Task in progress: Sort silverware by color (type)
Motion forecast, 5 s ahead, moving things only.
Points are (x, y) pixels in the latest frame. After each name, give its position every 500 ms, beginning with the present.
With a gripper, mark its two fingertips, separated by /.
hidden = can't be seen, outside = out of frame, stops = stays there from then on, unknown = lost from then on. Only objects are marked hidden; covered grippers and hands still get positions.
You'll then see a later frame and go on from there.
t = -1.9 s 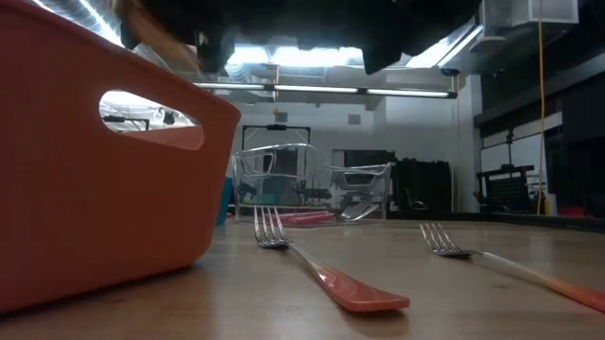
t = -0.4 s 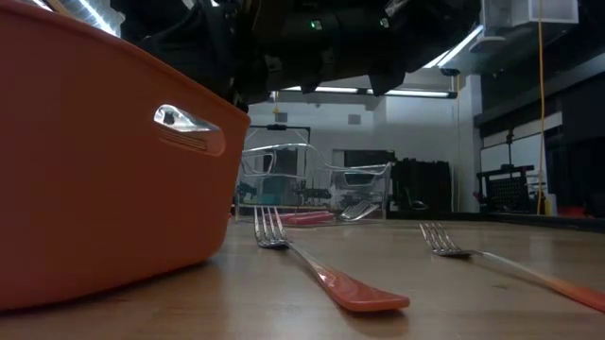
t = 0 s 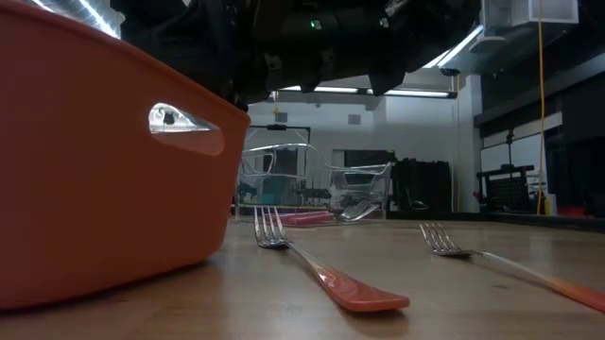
robot's right gripper: (104, 66)/(111, 77) (102, 62)/(111, 77) (105, 15)/(113, 32) (276, 24)/(265, 25) (430, 136)/(410, 134) (461, 128)/(436, 129) (470, 167)/(444, 166) (459, 162)/(434, 161) (516, 197)/(478, 192) (521, 246)/(482, 238) (513, 270)/(476, 261)

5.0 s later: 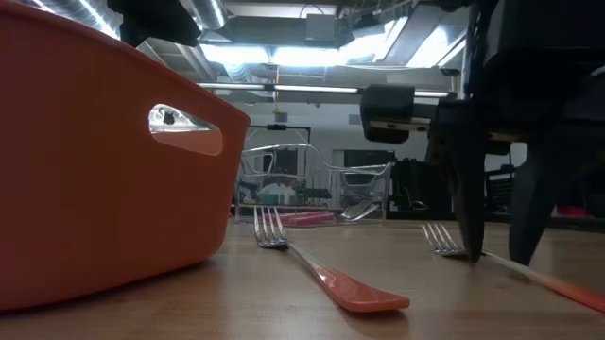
orange-handled fork: (520, 268) (527, 269) (529, 279) (512, 250) (484, 197) (416, 124) (300, 43) (237, 38) (206, 48) (178, 80) (156, 106)
robot's left gripper: (199, 52)/(201, 45) (199, 52)/(201, 45) (199, 52)/(201, 45) (199, 52)/(201, 45) (199, 52)/(201, 45) (199, 52)/(201, 45) (199, 52)/(201, 45) (199, 52)/(201, 45) (208, 39)/(210, 31) (211, 33)/(214, 24) (214, 30)/(216, 22)
robot's right gripper: (513, 270)/(476, 261) (502, 277)/(485, 274) (494, 277)/(493, 277) (495, 273)/(494, 273) (482, 231)/(481, 230) (422, 150)/(422, 150) (327, 66)/(327, 66) (256, 56)/(256, 55) (230, 51)/(230, 51) (189, 80)/(189, 80) (178, 112)/(178, 111)

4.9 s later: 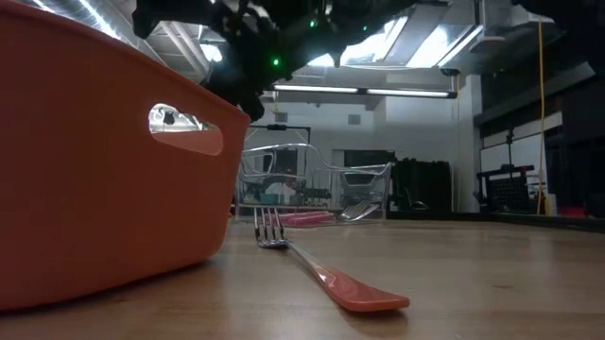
robot's left gripper: (213, 29)/(216, 21) (213, 32)/(216, 26) (207, 34)/(211, 31) (207, 34)/(211, 31) (207, 34)/(211, 31) (207, 34)/(211, 31) (207, 34)/(211, 31) (207, 34)/(211, 31) (207, 34)/(211, 31) (206, 33)/(211, 30) (207, 51)/(212, 50)
robot's right gripper: (182, 106)/(182, 105) (165, 130)/(165, 129) (163, 137)/(163, 137) (179, 148)/(179, 148) (183, 157)/(184, 157) (184, 157)/(184, 157) (183, 157)/(183, 157) (182, 157)/(182, 157) (179, 157)/(185, 156) (194, 126)/(199, 126) (236, 39)/(237, 44)

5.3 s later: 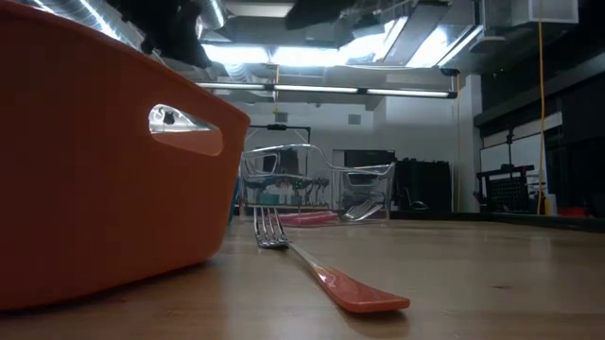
robot's left gripper: (208, 71)/(212, 70) (204, 107)/(208, 106) (203, 167)/(206, 166) (190, 198)/(192, 198) (185, 207)/(186, 207) (185, 207)/(186, 208) (181, 220)/(182, 221) (180, 223)/(181, 224) (180, 224)/(181, 224) (204, 186)/(204, 186) (251, 145)/(251, 145)
robot's right gripper: (283, 21)/(283, 27) (352, 5)/(349, 13) (397, 44)/(394, 50) (395, 81)/(393, 86) (394, 82)/(392, 87) (394, 82)/(392, 87) (394, 82)/(392, 88) (394, 82)/(392, 88) (394, 82)/(392, 88) (393, 82)/(392, 87) (377, 70)/(380, 75)

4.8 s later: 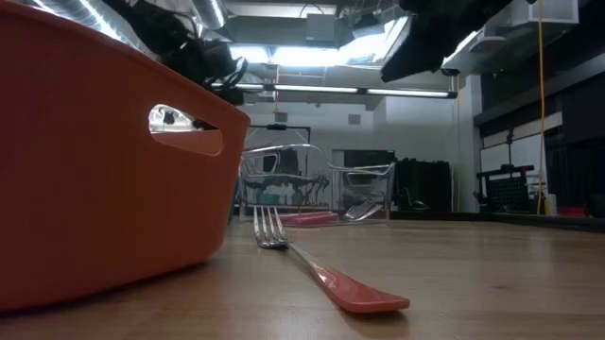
pink-handled fork: hidden (286, 110) (323, 70) (340, 61) (340, 71) (337, 76) (337, 76) (337, 77) (337, 76) (335, 72) (331, 77)
robot's left gripper: (229, 161)/(230, 162) (277, 123)/(277, 124) (315, 81)/(314, 81) (326, 86)/(324, 86) (332, 87)/(330, 90) (330, 89)/(328, 92) (330, 89)/(328, 92) (329, 89)/(327, 92) (329, 88)/(327, 92) (332, 84)/(328, 90) (328, 72)/(325, 78)
robot's right gripper: (384, 76)/(384, 81) (370, 58)/(375, 65) (372, 75)/(377, 82) (366, 80)/(369, 89) (365, 68)/(368, 85) (347, 59)/(352, 79) (348, 58)/(352, 80) (352, 63)/(354, 76) (358, 82)/(358, 83) (356, 83)/(356, 83) (349, 89)/(349, 89)

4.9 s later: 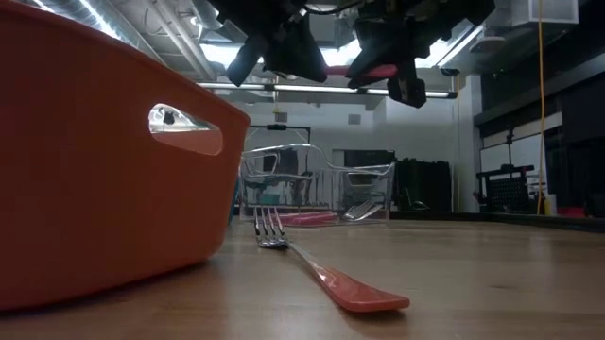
pink-handled fork: (330, 71) (337, 101) (342, 65) (347, 30) (361, 14) (331, 16) (320, 9) (326, 4) hidden (327, 13) (327, 13)
robot's left gripper: (330, 73)/(327, 79) (317, 67)/(315, 74) (308, 74)/(309, 78) (275, 66)/(278, 66) (267, 58)/(270, 55) (304, 22)/(306, 15) (308, 15)/(310, 8) (312, 1)/outside outside stops
robot's right gripper: (350, 87)/(350, 88) (351, 111)/(351, 111) (345, 114)/(345, 114) (338, 69)/(338, 69) (357, 18)/(357, 19) (317, 30)/(317, 31) (303, 10)/(303, 11) outside outside (312, 1)/(312, 1) (310, 7)/(310, 8)

